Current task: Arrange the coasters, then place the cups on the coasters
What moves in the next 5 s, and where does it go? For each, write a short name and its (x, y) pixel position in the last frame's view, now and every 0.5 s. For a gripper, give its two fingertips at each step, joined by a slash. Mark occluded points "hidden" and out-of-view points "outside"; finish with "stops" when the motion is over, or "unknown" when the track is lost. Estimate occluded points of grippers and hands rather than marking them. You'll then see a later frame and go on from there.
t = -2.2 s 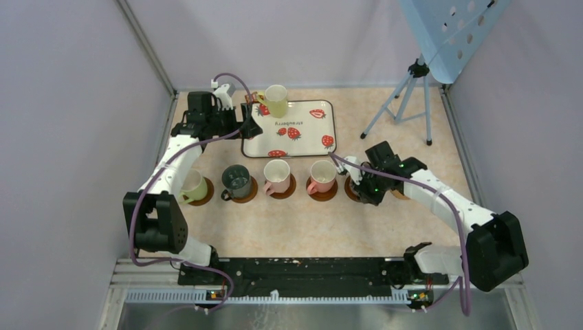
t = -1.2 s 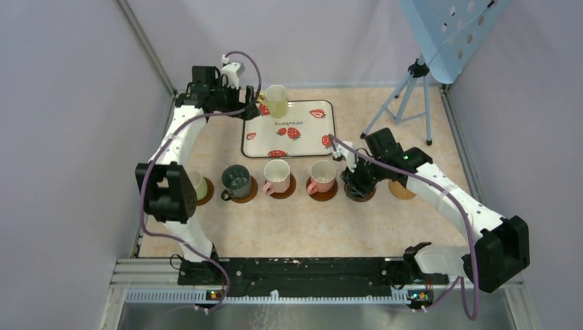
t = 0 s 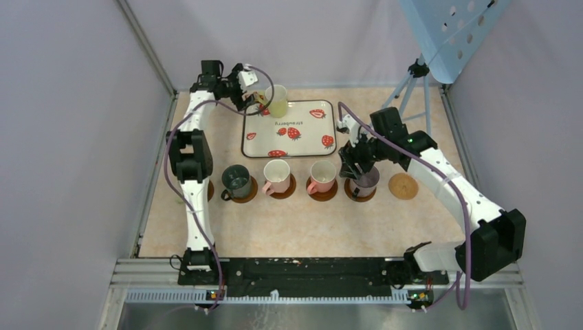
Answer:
pale yellow-green mug: (275, 100) (275, 100) (276, 102) (276, 101) (288, 111) (302, 121) (313, 130) stops
robot's left gripper: (248, 83)/(256, 103) (261, 87)/(267, 107) (267, 95)/(271, 111) (268, 100)/(271, 107) (275, 105)/(276, 108) (296, 122)/(297, 125) (303, 127)/(305, 135) (276, 101)/(285, 117) (234, 98)/(249, 105) (224, 97)/(239, 102) (220, 97)/(236, 102)
robot's right gripper: (341, 173)/(349, 161) (341, 173)/(350, 161) (342, 173)/(351, 161) (342, 172)/(351, 161) (343, 171)/(353, 159) (346, 167)/(356, 156) (344, 152)/(356, 139) (332, 117)/(341, 101) (302, 132)/(304, 114) (300, 137)/(300, 120) (299, 141)/(297, 126)

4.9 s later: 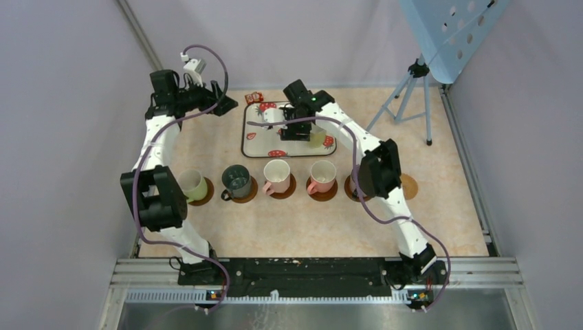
pale yellow-green mug: (315, 132) (316, 132) (317, 133) (317, 134) (326, 116) (352, 117) (393, 135) (434, 153) hidden hidden hidden
robot's left gripper: (221, 97)/(237, 102) (219, 97)/(235, 102) (219, 97)/(235, 102) (220, 99)/(236, 104) (220, 98)/(236, 102) (228, 97)/(243, 102) (242, 101)/(256, 106) (238, 108)/(254, 113) (236, 110)/(252, 115) (236, 116)/(252, 121) (236, 117)/(252, 122)
robot's right gripper: (298, 140)/(297, 124) (299, 140)/(297, 130) (301, 139)/(300, 132) (302, 134)/(301, 131) (309, 112)/(309, 109) (339, 112)/(339, 108) (379, 130)/(380, 126) (421, 150)/(422, 146) (428, 167)/(427, 163) (414, 187)/(412, 184) (409, 185)/(407, 181)

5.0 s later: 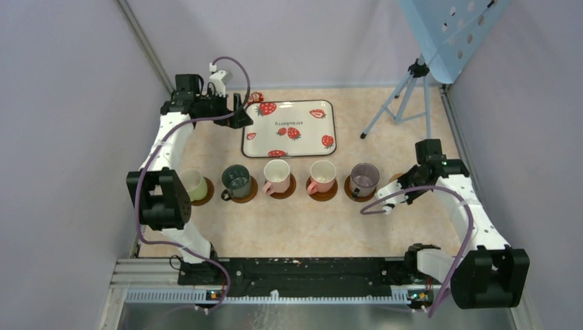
robot's right gripper: (409, 185)/(407, 182) (405, 182)/(403, 179) (406, 183)/(404, 181) (406, 188)/(404, 185) (405, 187)/(402, 183) (406, 188)/(400, 181) (408, 196)/(398, 185) (388, 161)/(383, 150) (389, 176)/(386, 168) (395, 185)/(389, 175) (395, 187)/(386, 173)

